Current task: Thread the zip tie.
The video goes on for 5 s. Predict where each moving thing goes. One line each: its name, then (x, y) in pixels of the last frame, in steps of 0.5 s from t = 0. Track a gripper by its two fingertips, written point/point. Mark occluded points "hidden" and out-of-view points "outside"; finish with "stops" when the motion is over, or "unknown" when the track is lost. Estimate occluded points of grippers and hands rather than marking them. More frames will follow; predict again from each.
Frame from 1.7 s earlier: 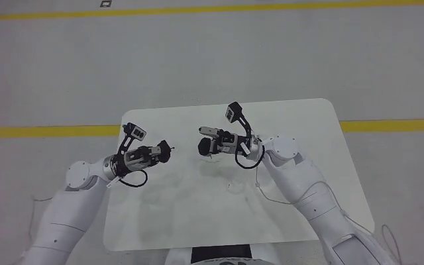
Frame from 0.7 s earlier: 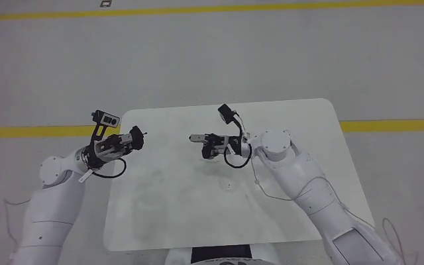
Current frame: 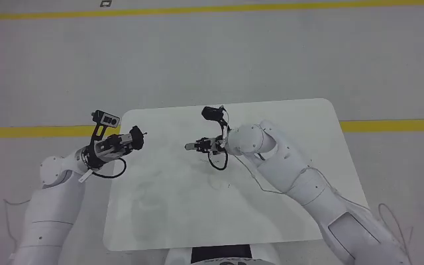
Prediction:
black zip tie: (211, 151) (211, 151) (211, 151) (211, 151) (211, 151) (211, 151) (211, 151) (211, 150) (212, 145) (212, 139) (213, 134)
right gripper: (185, 147)/(211, 153) (188, 148)/(214, 152) (192, 149)/(216, 152) (195, 148)/(218, 151) (199, 148)/(219, 151) (204, 148)/(218, 151) (208, 149)/(214, 150) (210, 149)/(212, 149) (211, 144)/(213, 144) (212, 139)/(214, 139) (213, 133)/(214, 134)

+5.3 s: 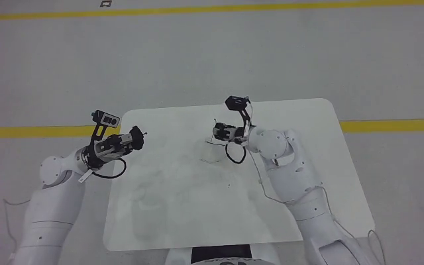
black zip tie: (213, 131) (213, 113) (203, 104) (193, 96) (183, 85) (174, 79) (169, 83) (165, 87) (159, 98) (160, 101) (169, 99)
black zip tie: (142, 134) (142, 134) (142, 134) (142, 134) (147, 130) (151, 124) (150, 120) (149, 115) (150, 115) (153, 117) (159, 124)
left gripper: (142, 134)/(142, 136) (142, 134)/(142, 136) (142, 134)/(142, 136) (142, 134)/(142, 136) (147, 130)/(147, 132) (151, 123)/(151, 125) (150, 119)/(150, 121) (149, 115)/(149, 117) (149, 114)/(149, 116) (153, 117)/(153, 119) (159, 123)/(159, 125)
right gripper: (213, 131)/(215, 131) (213, 113)/(214, 113) (203, 104)/(204, 104) (193, 96)/(194, 96) (182, 85)/(184, 84) (174, 80)/(175, 78) (168, 84)/(170, 83) (163, 88)/(165, 87) (158, 99)/(159, 98) (159, 101)/(160, 100) (168, 99)/(169, 98)

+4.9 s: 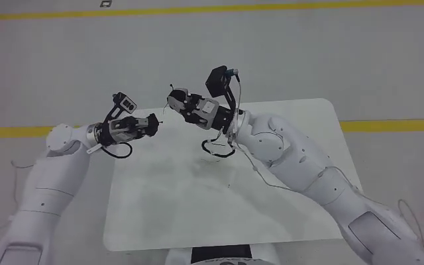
black zip tie: (168, 99) (172, 99) (173, 105) (172, 112) (172, 119) (173, 121) (172, 123) (172, 127) stops
black zip tie: (158, 123) (163, 129) (164, 129) (165, 127) (166, 126) (163, 127) (164, 130) (167, 133) stops
left gripper: (158, 122)/(158, 124) (163, 128)/(163, 130) (164, 128)/(164, 130) (164, 127)/(164, 129) (165, 125)/(165, 127) (163, 127)/(163, 129) (164, 129)/(164, 131) (167, 132)/(167, 134) stops
right gripper: (167, 99)/(168, 98) (171, 99)/(173, 98) (172, 105)/(173, 104) (171, 113)/(173, 111) (171, 120)/(172, 119) (172, 122)/(173, 121) (171, 123)/(172, 122) (170, 128)/(171, 127) stops

